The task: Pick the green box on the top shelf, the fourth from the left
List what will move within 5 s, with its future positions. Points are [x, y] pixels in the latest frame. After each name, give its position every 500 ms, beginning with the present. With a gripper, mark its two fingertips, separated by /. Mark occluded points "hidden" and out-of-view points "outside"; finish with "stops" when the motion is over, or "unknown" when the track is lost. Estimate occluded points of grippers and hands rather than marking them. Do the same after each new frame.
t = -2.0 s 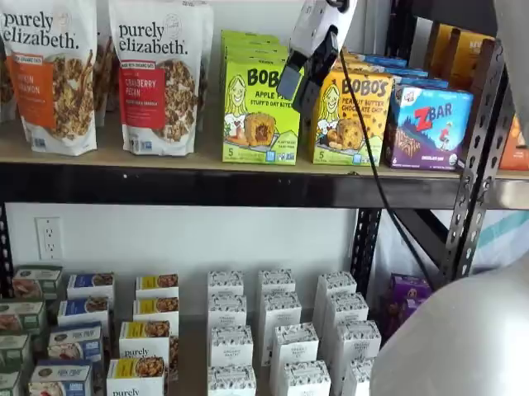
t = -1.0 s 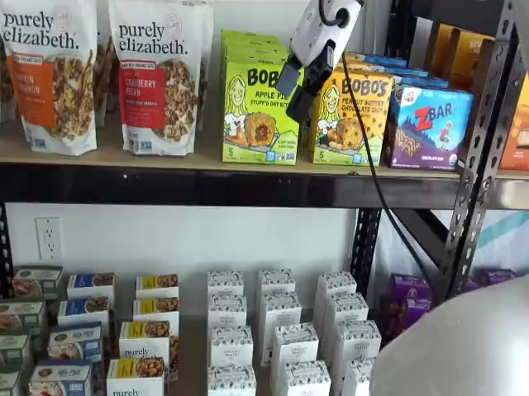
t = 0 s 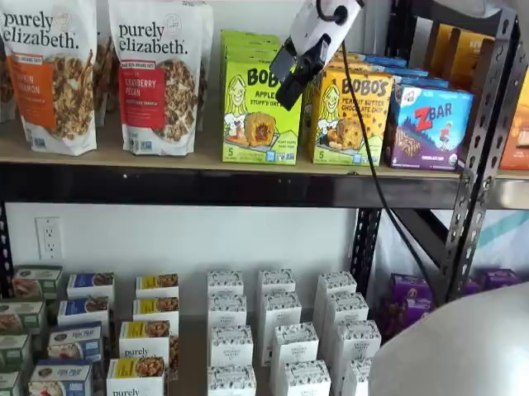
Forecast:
white robot gripper with black fingers: [283, 106]/[276, 76] [284, 99]/[278, 72] [280, 91]/[275, 63] [278, 77]/[274, 50] [279, 71]/[275, 46] [282, 71]/[277, 46] [283, 74]/[278, 48] [285, 80]/[279, 53] [286, 85]/[279, 59] [288, 91]/[280, 65] [288, 97]/[280, 69]

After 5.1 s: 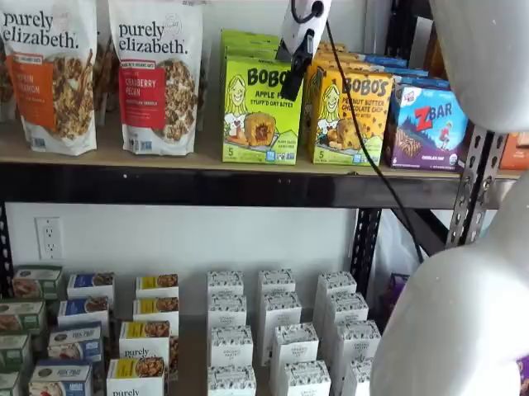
green Bobo's apple pie box: [262, 109] [262, 109] [262, 109] [262, 109] [263, 109] [263, 109] [261, 107] [261, 106] [263, 106] [266, 108] [272, 112]
white robot gripper with black fingers: [288, 98]/[280, 70] [286, 103]/[279, 75] [284, 105]/[279, 78] [284, 104]/[280, 81] [283, 103]/[280, 83] [282, 102]/[280, 86] [281, 101]/[280, 85] [281, 99]/[279, 83] [282, 99]/[280, 83] [285, 98]/[283, 82] [292, 100]/[289, 84]

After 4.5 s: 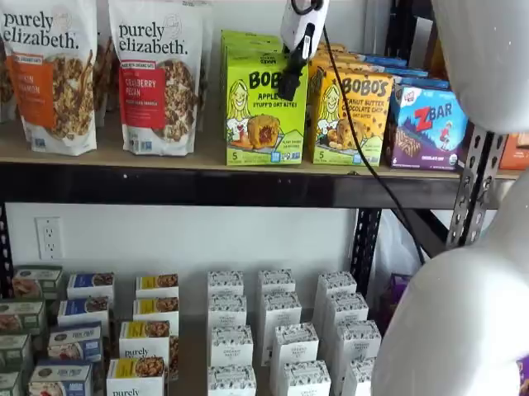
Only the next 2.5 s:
green Bobo's apple pie box: [266, 108] [272, 112] [279, 115] [285, 119] [292, 120] [298, 123]
white robot gripper with black fingers: [285, 98]/[283, 82] [292, 100]/[289, 84] [298, 101]/[295, 85] [304, 102]/[301, 86] [311, 103]/[307, 86] [317, 105]/[313, 88]

